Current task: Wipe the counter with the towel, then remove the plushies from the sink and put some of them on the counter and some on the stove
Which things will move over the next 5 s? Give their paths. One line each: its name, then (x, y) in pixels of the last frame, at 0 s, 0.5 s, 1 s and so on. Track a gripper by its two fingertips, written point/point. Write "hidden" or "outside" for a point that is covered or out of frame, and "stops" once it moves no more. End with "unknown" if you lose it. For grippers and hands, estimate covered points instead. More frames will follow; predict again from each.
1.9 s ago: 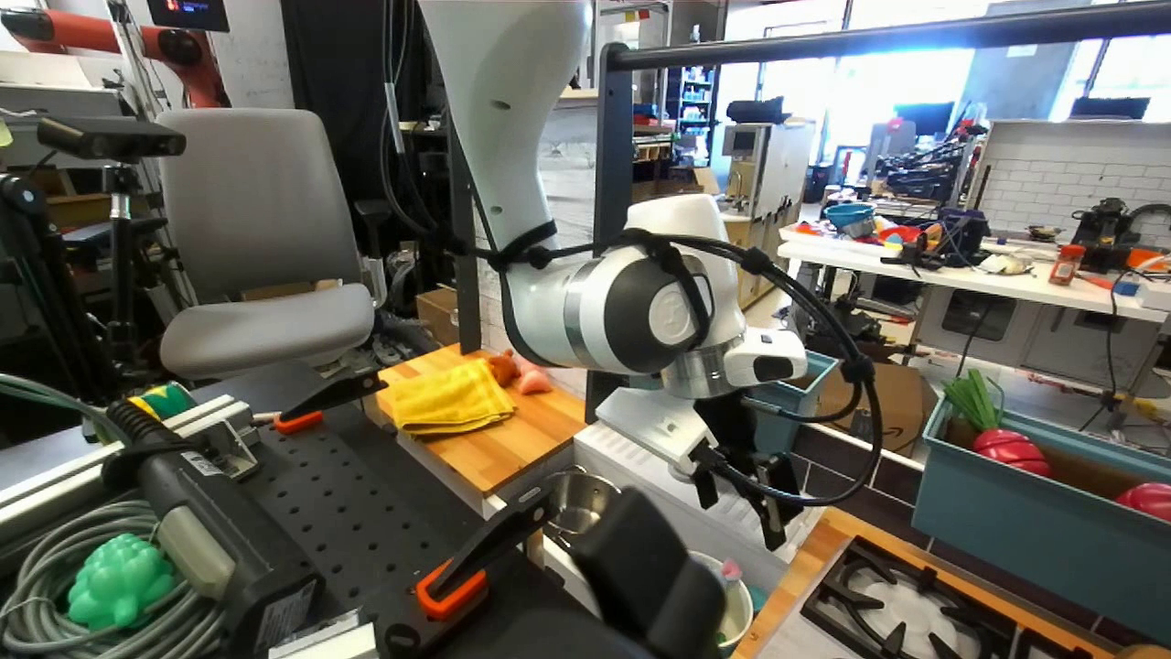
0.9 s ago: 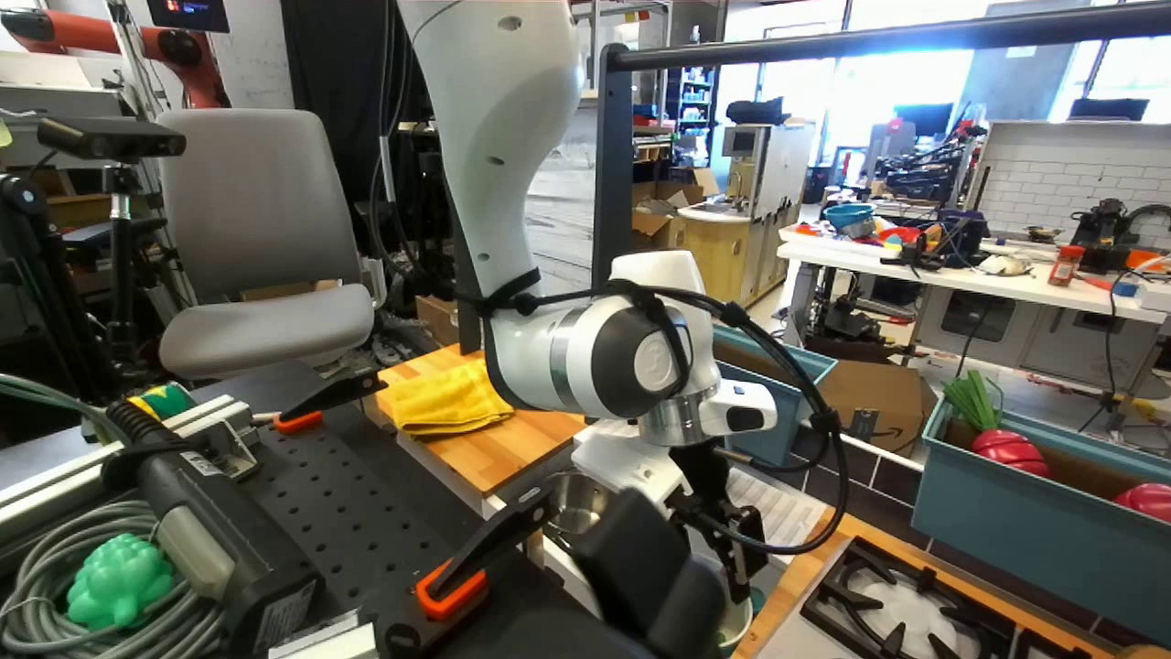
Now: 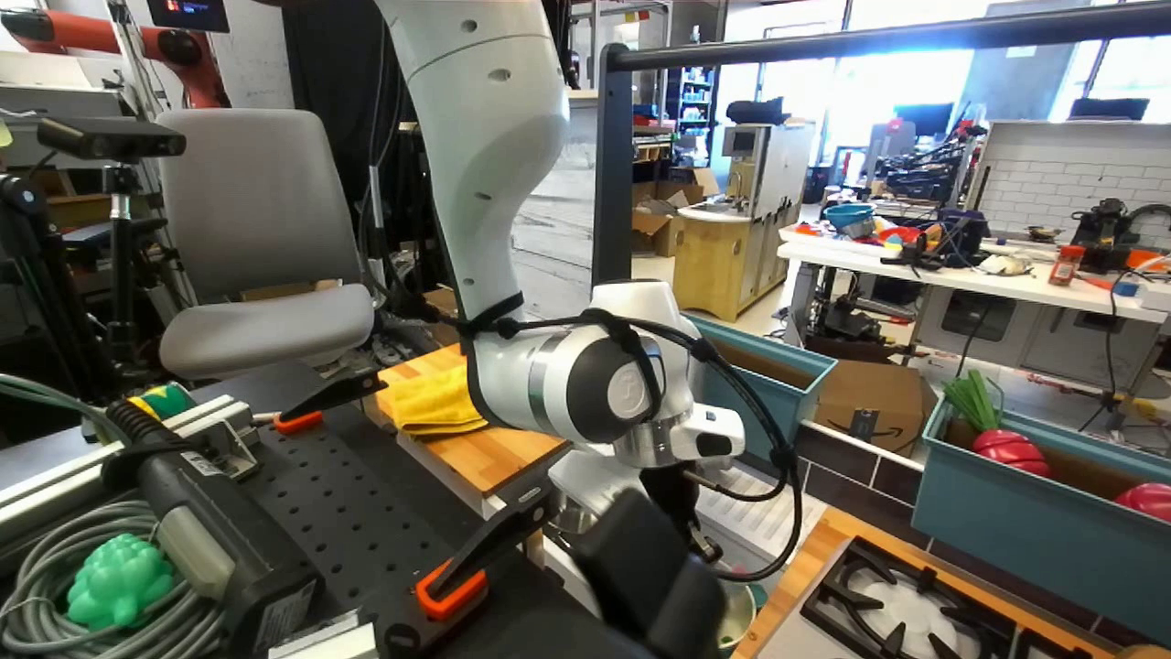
blue and pink plushie: (708, 575) (679, 472) (625, 437) (568, 407) (528, 384) stops
leopard-spotted plushie: hidden (629, 481) (593, 459) (554, 435) (523, 423) (520, 432) stops
gripper: (683, 603)/(678, 599) (644, 492)/(641, 489) (523, 347)/(521, 345) (491, 298)/(486, 293) (547, 338)/(525, 318) (609, 342)/(570, 320) (738, 422)/(692, 384) (737, 527)/(706, 491) (694, 595)/(666, 561) (709, 615)/(672, 573) (696, 602)/(670, 574)

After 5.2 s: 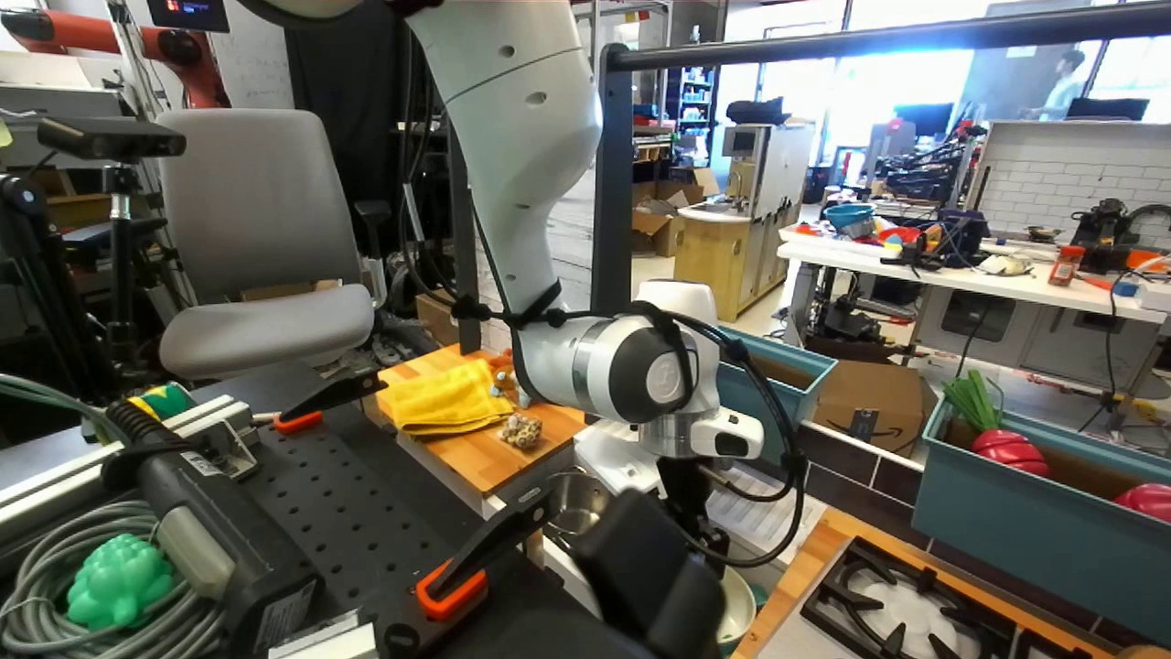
green and yellow plushie: hidden hidden hidden hidden hidden hidden hidden hidden (715, 611) (717, 554) (790, 498)
gripper: (695, 604)/(668, 576) (697, 610)/(657, 575) (696, 594)/(644, 549) (676, 601)/(630, 557) (677, 583)/(660, 566) (690, 580)/(684, 574) (712, 613)/(675, 576) (711, 634)/(667, 588) (699, 608)/(686, 593) (690, 542)/(689, 541) (799, 430)/(798, 429)

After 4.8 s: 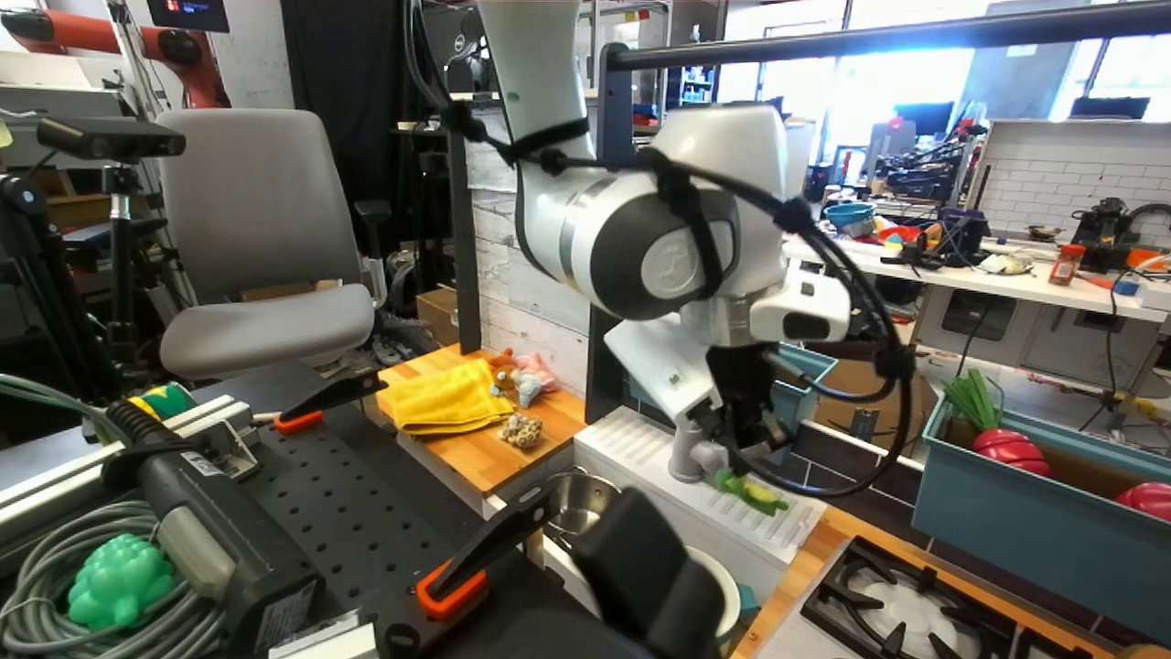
green and yellow plushie: (748, 492) (851, 507) (928, 524) (834, 548) (811, 556) stops
gripper: (737, 475)/(737, 474) (869, 427)/(868, 426) (933, 501)/(931, 498) (909, 548)/(881, 506) (883, 508)/(813, 451) (835, 503)/(758, 454) (682, 399)/(614, 371) (627, 352)/(561, 329) (587, 384)/(528, 360) (550, 406)/(501, 389) (551, 436)/(528, 428)

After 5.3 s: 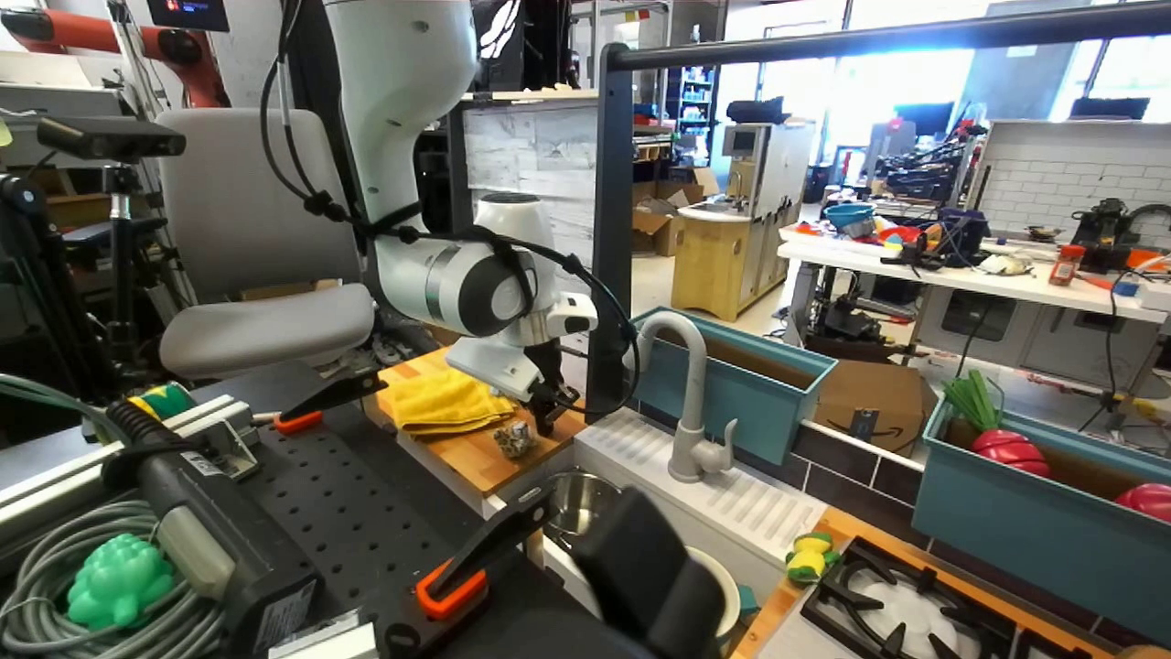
leopard-spotted plushie: (514, 439) (514, 439) (514, 439) (514, 439) (514, 439) (514, 439) (514, 441) (513, 446) (521, 443) (541, 431) (675, 401)
gripper: (548, 432)/(543, 430) (542, 421)/(525, 413) (534, 421)/(493, 400) (537, 451)/(503, 434) (512, 439)/(505, 436) (525, 449)/(515, 445) (531, 437)/(492, 423) (535, 433)/(492, 417) (519, 446)/(503, 440) (539, 434)/(531, 431) (662, 382)/(653, 378)

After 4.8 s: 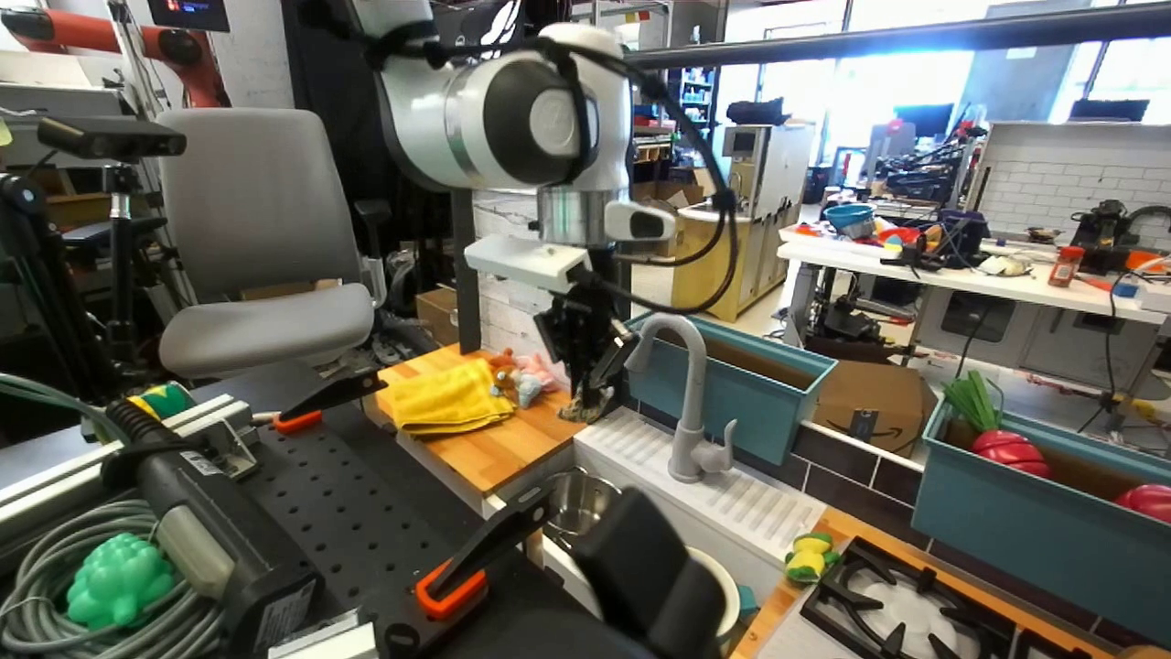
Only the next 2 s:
leopard-spotted plushie: (584, 406) (810, 399) (1015, 481) (970, 539) (973, 605)
gripper: (592, 404)/(583, 400) (824, 400)/(811, 392) (1023, 487)/(1009, 473) (958, 547)/(941, 522) (982, 609)/(952, 566)

